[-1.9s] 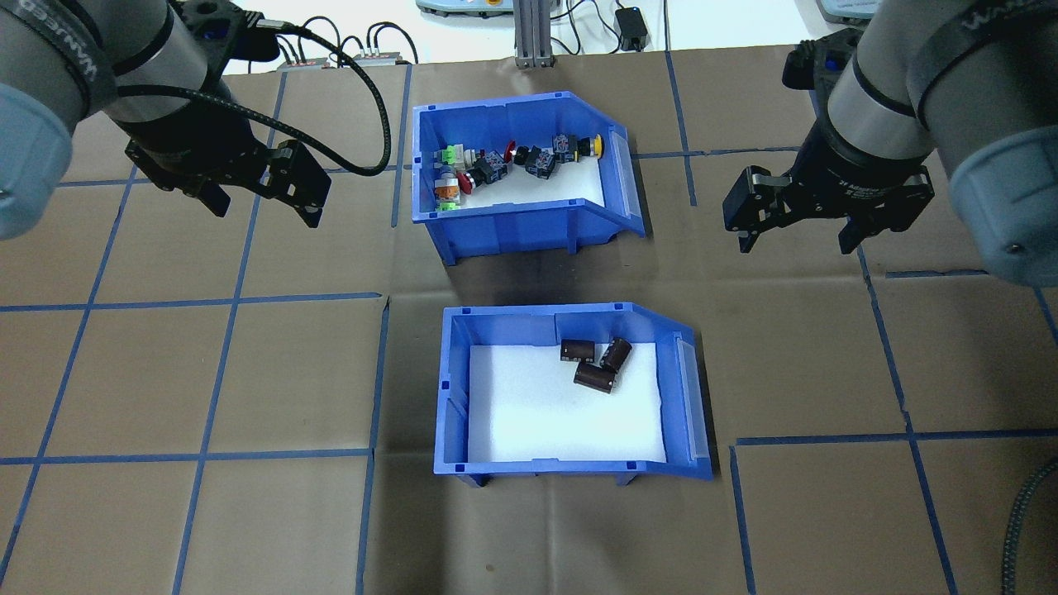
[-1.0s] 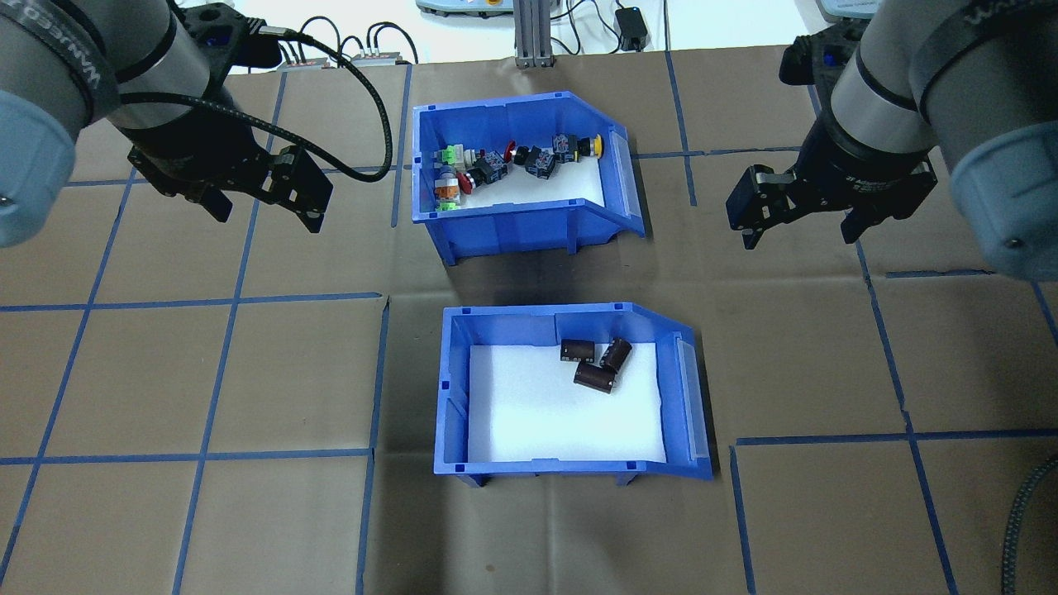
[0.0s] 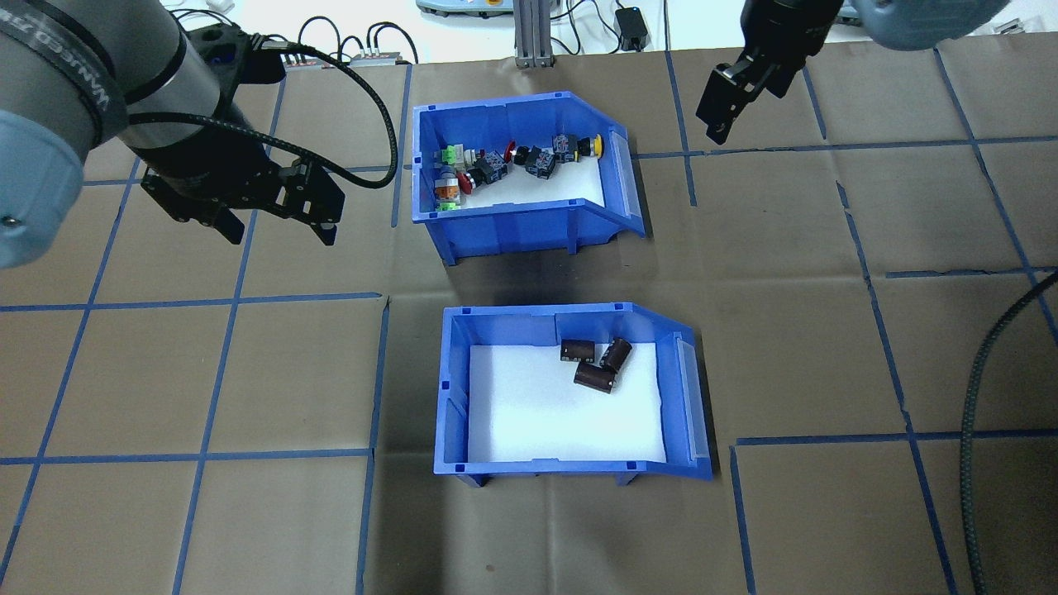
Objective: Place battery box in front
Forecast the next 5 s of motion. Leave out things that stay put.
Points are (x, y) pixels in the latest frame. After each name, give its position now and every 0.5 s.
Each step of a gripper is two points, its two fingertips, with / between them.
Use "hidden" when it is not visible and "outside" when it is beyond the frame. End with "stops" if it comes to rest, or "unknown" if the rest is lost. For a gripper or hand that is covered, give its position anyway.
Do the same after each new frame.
blue bin with black batteries: (570, 392) (570, 392) (570, 392) (570, 392) (570, 392) (570, 392) (570, 392) (571, 391) (570, 376) (518, 319) (476, 235)
blue bin with colored push buttons: (522, 175) (522, 175) (522, 175) (522, 175) (522, 175) (522, 175) (522, 175) (525, 164) (608, 90) (754, 62) (867, 109)
robot's left gripper: (248, 241)/(334, 240) (311, 344)/(390, 301) (412, 452)/(461, 381) (492, 517)/(514, 437) (510, 520)/(527, 441) (521, 516)/(533, 442) (532, 504)/(537, 464) (544, 476)/(544, 476) (557, 462)/(557, 462) (487, 392)/(487, 392) (451, 292)/(451, 292)
robot's right gripper: (711, 137)/(765, 93) (614, 131)/(629, 72) (525, 163)/(522, 105) (501, 202)/(495, 149) (501, 234)/(495, 184) (510, 256)/(506, 213) (510, 230)/(509, 228) (513, 201)/(513, 201) (599, 122)/(599, 122) (763, 90)/(763, 90) (871, 150)/(871, 150)

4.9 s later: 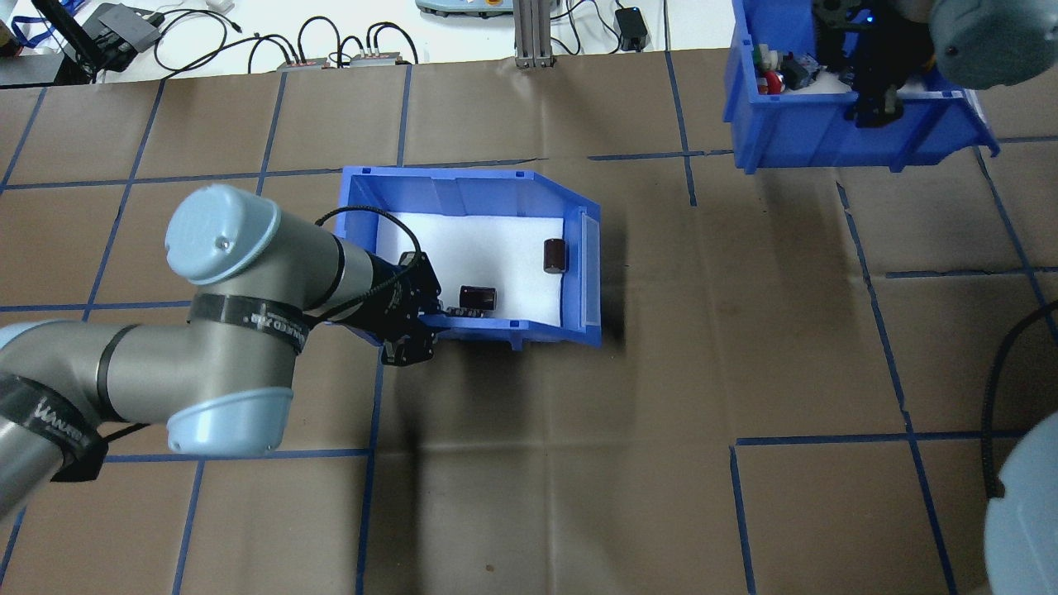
blue bin with black batteries: (469, 256) (492, 185) (524, 171) (549, 167) stops
blue bin with colored push buttons: (855, 86) (896, 165) (898, 187) (896, 199) (895, 207) (860, 281) (793, 329) (701, 345) (626, 353) (604, 361) (603, 363)
robot's left gripper: (449, 324)/(449, 324) (474, 241)/(474, 241) (519, 215)/(519, 215) (536, 222)/(538, 206) (530, 243)/(534, 189) (504, 247)/(514, 189) (369, 248)/(413, 187) (255, 211)/(344, 188) (210, 189)/(304, 199) (218, 192)/(309, 205) (226, 194)/(316, 204)
robot's right gripper: (851, 122)/(851, 122) (904, 220)/(904, 220) (919, 251)/(918, 250) (919, 251)/(919, 251) (918, 257)/(918, 257) (882, 345)/(882, 345) (796, 400)/(796, 400) (697, 417)/(697, 417) (604, 428)/(604, 427) (590, 452)/(589, 415) (588, 468)/(589, 393)

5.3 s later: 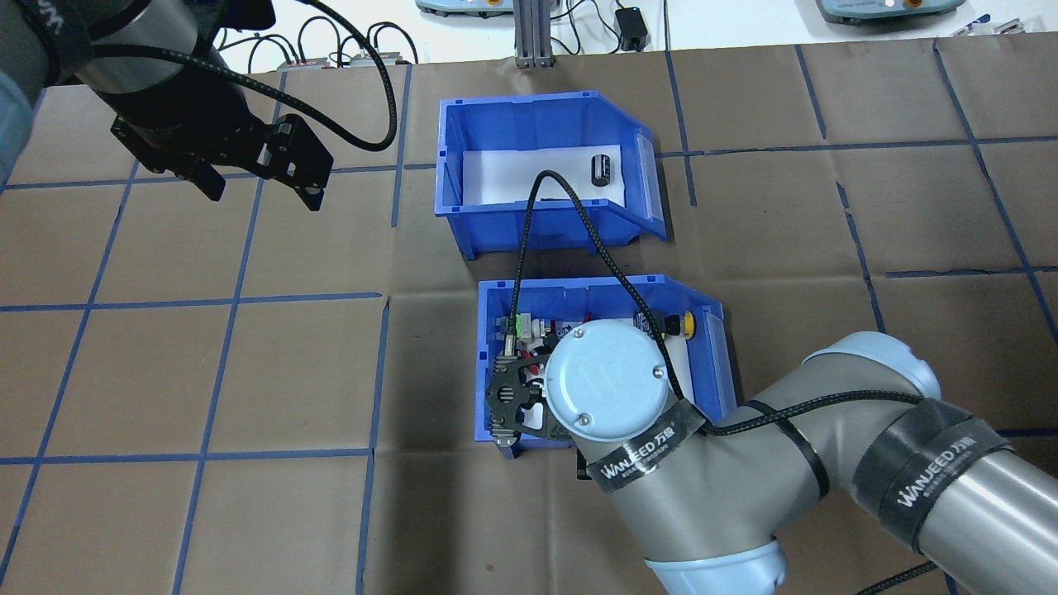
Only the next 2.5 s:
robot's right gripper: (589, 451)/(591, 375) (638, 353)/(656, 275) (713, 226)/(784, 178) (726, 199)/(812, 184) (738, 213)/(827, 214) (738, 211)/(828, 217)

